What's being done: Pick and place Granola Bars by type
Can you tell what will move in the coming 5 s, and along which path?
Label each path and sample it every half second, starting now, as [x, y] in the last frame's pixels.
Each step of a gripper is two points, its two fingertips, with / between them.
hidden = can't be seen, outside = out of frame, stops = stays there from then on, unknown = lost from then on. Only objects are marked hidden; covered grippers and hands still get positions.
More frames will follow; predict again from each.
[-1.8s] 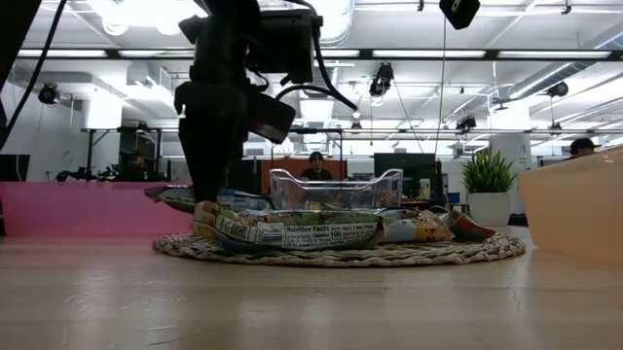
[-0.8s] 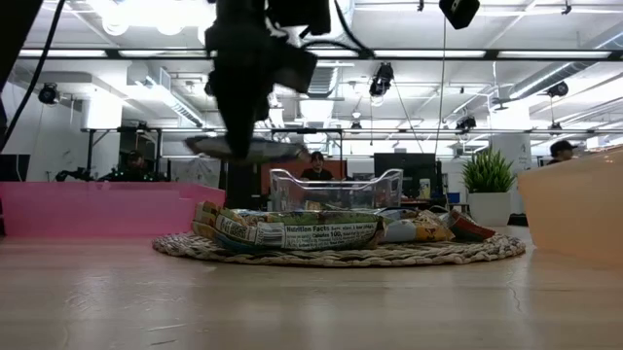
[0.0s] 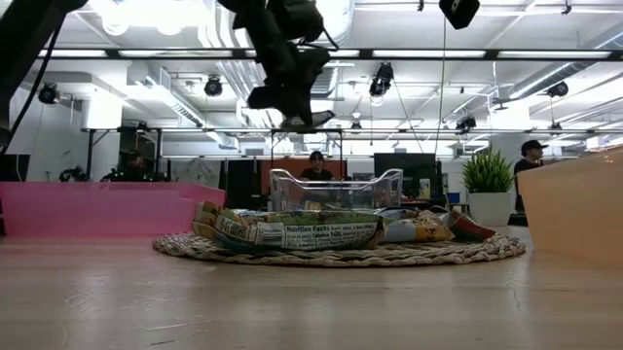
dark blue granola bar: [307, 122] [309, 129] [311, 155] [309, 157] hidden hidden hidden hidden hidden hidden hidden
robot's left gripper: [302, 126]/[307, 123] [310, 131]/[316, 127] [311, 155]/[317, 152] [308, 158]/[317, 153] [307, 159]/[319, 153] [317, 153]/[318, 153] [336, 88]/[336, 88] outside outside outside outside
robot's right gripper: outside outside outside outside outside outside outside outside outside outside [390, 8]/[390, 8]

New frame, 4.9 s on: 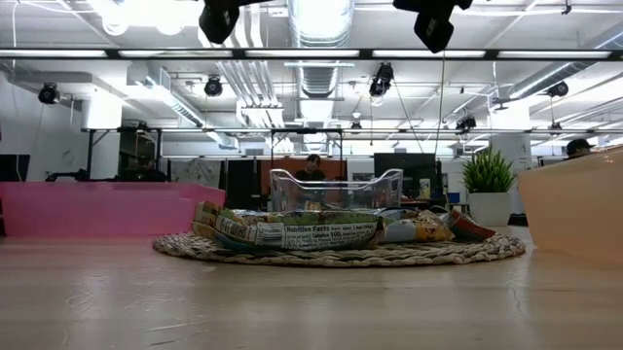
robot's right gripper: [393, 4]/[393, 4] [385, 16]/[385, 16] [385, 16]/[385, 16] [385, 14]/[385, 14] [387, 9]/[387, 9] outside outside outside outside [416, 9]/[416, 9] [419, 56]/[419, 56]

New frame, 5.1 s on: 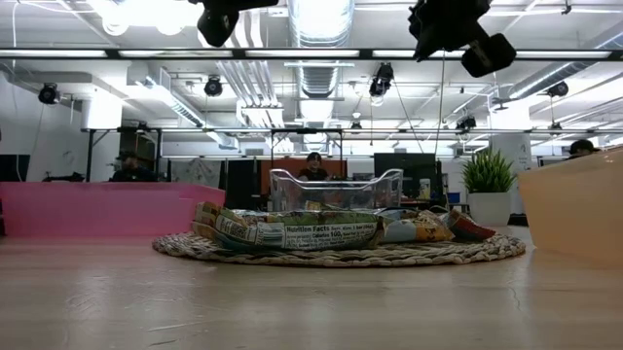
red granola bar: [467, 227] [467, 227] [467, 227] [467, 227] [467, 227] [467, 227] [467, 227] [464, 227] [461, 227] [459, 225] [448, 224]
round woven placemat: [339, 248] [339, 248] [339, 248] [339, 248] [339, 248] [339, 248] [339, 248] [336, 248] [333, 248] [332, 248] [324, 247]
green granola bar: [290, 231] [290, 231] [290, 231] [290, 231] [290, 231] [290, 231] [290, 231] [285, 231] [280, 231] [278, 231] [269, 231]
orange and white granola bar: [411, 228] [411, 228] [411, 228] [411, 228] [411, 228] [411, 228] [411, 228] [407, 228] [403, 228] [402, 228] [394, 228]
robot's left gripper: outside [272, 7]/[272, 7] [269, 14]/[269, 14] stops
robot's right gripper: [418, 60]/[418, 60] [417, 84]/[417, 84] [435, 124]/[435, 124] [445, 175]/[457, 176] [428, 183]/[461, 184] [425, 201]/[462, 204] [435, 221]/[473, 224] [435, 229]/[474, 234] [431, 242]/[471, 246] [439, 240]/[468, 242] [444, 237]/[456, 237]

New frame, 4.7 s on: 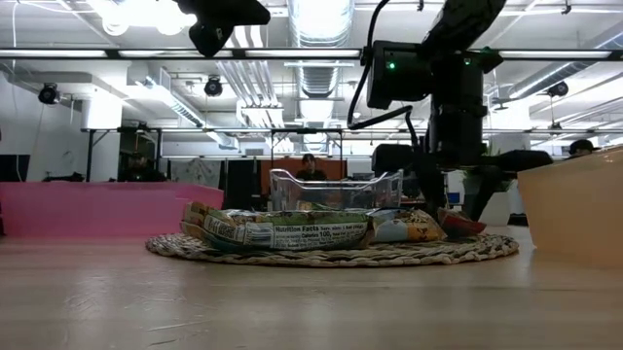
red granola bar: [458, 225] [442, 213] [424, 162] [385, 115] [367, 100] [312, 64] [291, 45] [274, 36] [240, 58] [202, 82] [180, 109]
green granola bar: [278, 231] [266, 231] stops
robot's left gripper: [267, 17]/[267, 17] [267, 17]/[267, 16] [267, 16]/[267, 16] [265, 10]/[265, 10] outside outside outside outside [185, 6]/[185, 6] [153, 13]/[153, 13] [149, 10]/[149, 10]
robot's right gripper: [445, 240]/[467, 241] [437, 224]/[446, 224] [412, 174]/[419, 176] [364, 125]/[370, 127] [350, 116]/[355, 120] [293, 73]/[298, 79] [281, 60]/[285, 66] [267, 45]/[270, 51] [240, 69]/[242, 75] [191, 80]/[193, 86] [177, 121]/[179, 127]

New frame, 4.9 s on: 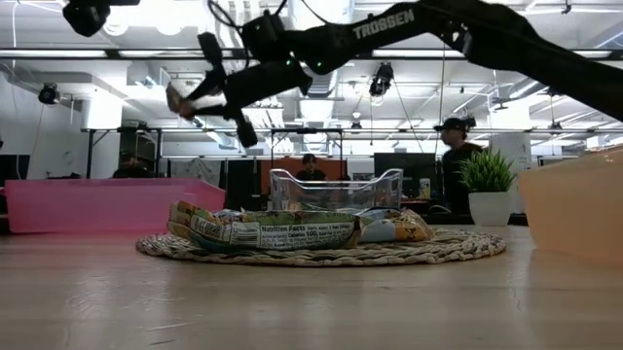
red granola bar: [180, 103] [182, 130] [183, 147] hidden hidden hidden hidden hidden hidden hidden hidden
robot's left gripper: [149, 10]/[149, 10] [149, 10]/[149, 10] [149, 10]/[149, 10] [149, 10]/[149, 10] [149, 9]/[149, 9] [149, 9]/[149, 9] [149, 9]/[149, 9] [149, 10]/[149, 10] [159, 12]/[159, 12] outside outside
robot's right gripper: [177, 108]/[179, 114] [182, 140]/[185, 145] [181, 139]/[188, 152] [180, 137]/[189, 153] [182, 142]/[193, 159] [182, 141]/[193, 160] [183, 145]/[189, 155] [188, 130]/[188, 130] [220, 82]/[220, 82] [271, 2]/[271, 2] outside

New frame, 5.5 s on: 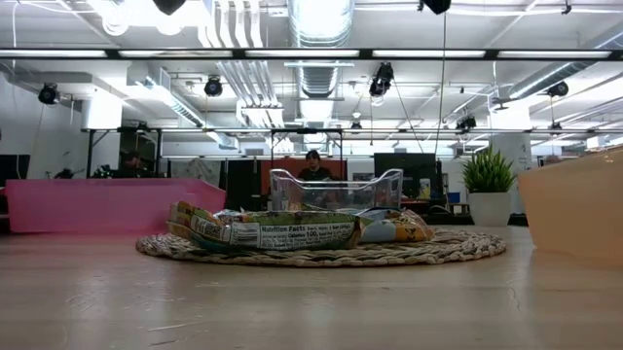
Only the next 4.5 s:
robot's left gripper: outside outside outside [253, 17]/[237, 3] [242, 99]/[214, 99] [248, 137]/[220, 135] [236, 187]/[207, 186] [228, 223]/[199, 226] [229, 223]/[202, 227] [221, 225]/[206, 227]
robot's right gripper: outside outside outside outside outside outside outside [395, 1]/[395, 1] stops

